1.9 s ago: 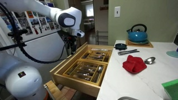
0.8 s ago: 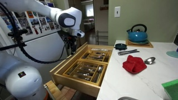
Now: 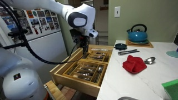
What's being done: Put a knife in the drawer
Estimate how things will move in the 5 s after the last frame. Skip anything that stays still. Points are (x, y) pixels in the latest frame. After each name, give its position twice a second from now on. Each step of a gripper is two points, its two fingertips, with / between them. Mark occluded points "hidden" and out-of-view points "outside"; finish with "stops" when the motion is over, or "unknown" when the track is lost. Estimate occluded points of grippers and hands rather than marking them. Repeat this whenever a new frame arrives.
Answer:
gripper: (84, 54)/(81, 48) (99, 49)/(95, 44) (110, 48)/(105, 44) (111, 48)/(106, 44) (113, 47)/(108, 43) (119, 47)/(113, 43) (124, 47)/(118, 44) (126, 50)/(120, 47) (126, 52)/(120, 49) (126, 54)/(121, 51) (125, 55)/(121, 52)

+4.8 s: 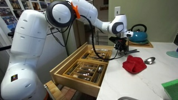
silver table knife: (129, 53) (129, 53) (129, 53) (131, 52) (127, 48) (117, 41) (105, 37) (93, 37) (88, 38) (87, 39) (85, 42)
gripper: (125, 55)/(121, 52) (125, 55)/(122, 53) (124, 56)/(123, 55) (124, 56)/(123, 55) (125, 51)/(124, 51) (118, 42)/(116, 42) (103, 39)/(102, 39) (92, 39)/(91, 39) (90, 39)/(88, 38) (88, 39)/(86, 39) (84, 41)/(83, 41)

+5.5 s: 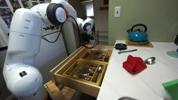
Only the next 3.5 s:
silver table knife: (84, 46) (85, 50) (85, 52) (85, 54) (86, 55) stops
gripper: (84, 46)/(83, 46) (85, 50)/(83, 49) (85, 53)/(84, 52) (85, 55)/(84, 54) (86, 55)/(84, 55) (86, 55)/(84, 54) (88, 54)/(83, 51) (89, 47)/(83, 45)

